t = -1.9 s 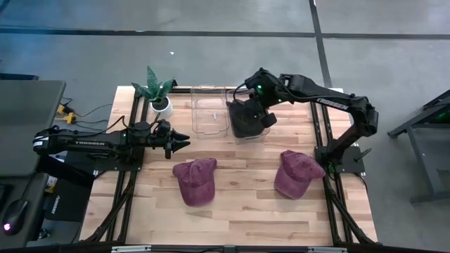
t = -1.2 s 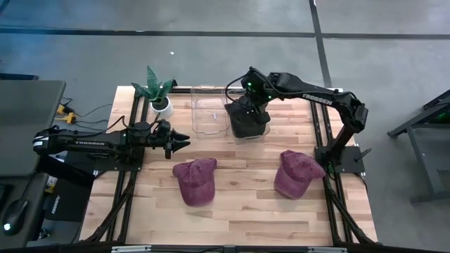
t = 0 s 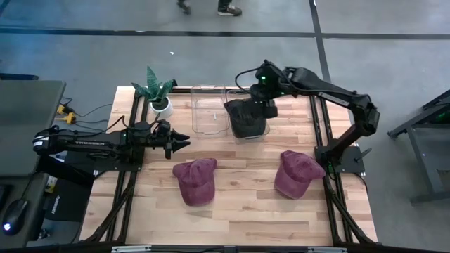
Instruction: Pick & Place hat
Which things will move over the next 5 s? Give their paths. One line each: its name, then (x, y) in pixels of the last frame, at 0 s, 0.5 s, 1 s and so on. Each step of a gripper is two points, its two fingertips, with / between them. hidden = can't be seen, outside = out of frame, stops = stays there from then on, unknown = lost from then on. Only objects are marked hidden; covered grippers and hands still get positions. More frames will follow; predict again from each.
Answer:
robot's right gripper: (257, 103)/(257, 92) (273, 118)/(272, 107) (279, 141)/(277, 131) (281, 163)/(283, 154) (284, 162)/(287, 154) (292, 151)/(296, 143) (302, 150)/(309, 145) (300, 158)/(308, 155) (297, 158)/(306, 156) (298, 153)/(306, 150) (298, 156)/(306, 152)

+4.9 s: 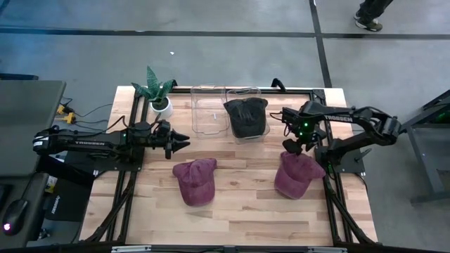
maroon baseball cap: (297, 174) (297, 175) (296, 176) (295, 176) (295, 176) (295, 176) (295, 176) (295, 176) (294, 176) (293, 174) (288, 167)
robot's right gripper: (298, 155)/(306, 151) (296, 161)/(304, 158) (293, 160)/(299, 158) (297, 155)/(305, 152) (305, 164)/(316, 163) (294, 161)/(305, 163) (296, 162)/(306, 165) (293, 165)/(304, 167) (291, 169)/(296, 170) (291, 165)/(292, 165) (285, 157)/(285, 157)

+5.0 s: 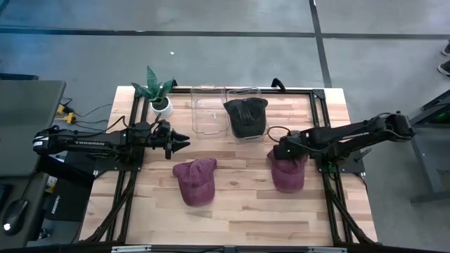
maroon baseball cap: (288, 167) (289, 169) (288, 166) (288, 162) (289, 160) (290, 160) (291, 161) (291, 160) (291, 159) (292, 157) (292, 155)
robot's left gripper: (190, 139)/(190, 143) (190, 139)/(190, 143) (190, 139)/(190, 143) (190, 139)/(190, 143) (190, 139)/(190, 143) (190, 140)/(190, 143) (190, 139)/(191, 142) (199, 134)/(201, 137) (218, 135)/(220, 139) (230, 140)/(233, 142) (250, 147)/(255, 149)

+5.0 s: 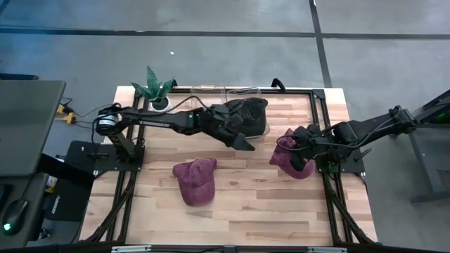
maroon baseball cap: (292, 155) (283, 149) (274, 144) (266, 138) (265, 139) (263, 138) (260, 136) (255, 136) (249, 133) (247, 130) (244, 126)
robot's left gripper: (250, 147)/(255, 149) (249, 149)/(255, 150) (233, 136)/(239, 139) (226, 126)/(232, 128) (226, 126)/(232, 128) (227, 127)/(232, 128) (228, 128)/(233, 129) (229, 126)/(235, 127) (231, 119)/(236, 123) (235, 117)/(239, 122) (236, 117)/(240, 121)
robot's right gripper: (289, 149)/(289, 149) (284, 148)/(284, 148) (274, 137)/(274, 137) (261, 131)/(261, 131) (262, 133)/(262, 133) (261, 131)/(261, 131) (256, 127)/(256, 127) (249, 127)/(249, 127) (246, 124)/(246, 124) (244, 121)/(244, 121) (241, 118)/(241, 118)

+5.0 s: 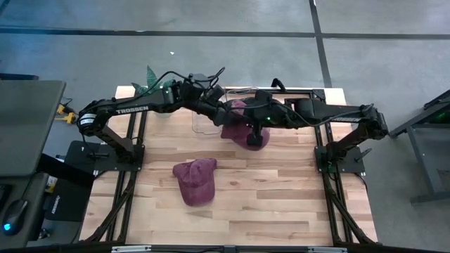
maroon baseball cap: (244, 126) (244, 126) (245, 126) (239, 124) (232, 127) (226, 116) (216, 101) (213, 101) (209, 102) (204, 102) (202, 102)
robot's left gripper: (236, 117)/(240, 121) (237, 118)/(239, 120) (238, 118)/(238, 118) (238, 118)/(238, 118) (235, 124)/(235, 124) (225, 98)/(225, 98) (212, 84)/(212, 84) (209, 83)/(209, 83) (205, 90)/(205, 90) (198, 89)/(198, 89) (205, 91)/(205, 91)
robot's right gripper: (241, 118)/(241, 118) (240, 117)/(240, 117) (240, 117)/(240, 117) (241, 122)/(243, 113) (265, 110)/(270, 99) (268, 114)/(275, 103) (268, 117)/(274, 107) stops

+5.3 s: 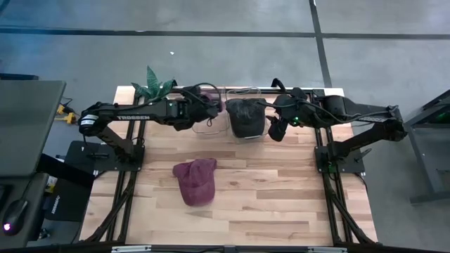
maroon baseball cap: (207, 103) (205, 105) (207, 110) (210, 114) stops
robot's left gripper: (206, 94)/(206, 94) (201, 96)/(201, 96) (210, 98)/(210, 98) (214, 97)/(214, 97) (222, 111)/(222, 111) (221, 112)/(222, 112) (218, 112)/(226, 112) (217, 108)/(225, 108) (211, 108)/(219, 108) (208, 107)/(216, 108) (210, 119)/(218, 121)
robot's right gripper: (266, 117)/(273, 107) (266, 117)/(273, 107) (266, 116)/(273, 107) (266, 118)/(272, 108) (266, 119)/(272, 109) (266, 119)/(272, 109) (266, 120)/(271, 110) (266, 121)/(271, 111) (266, 121)/(271, 111) (265, 121)/(271, 111) (265, 132)/(268, 121)

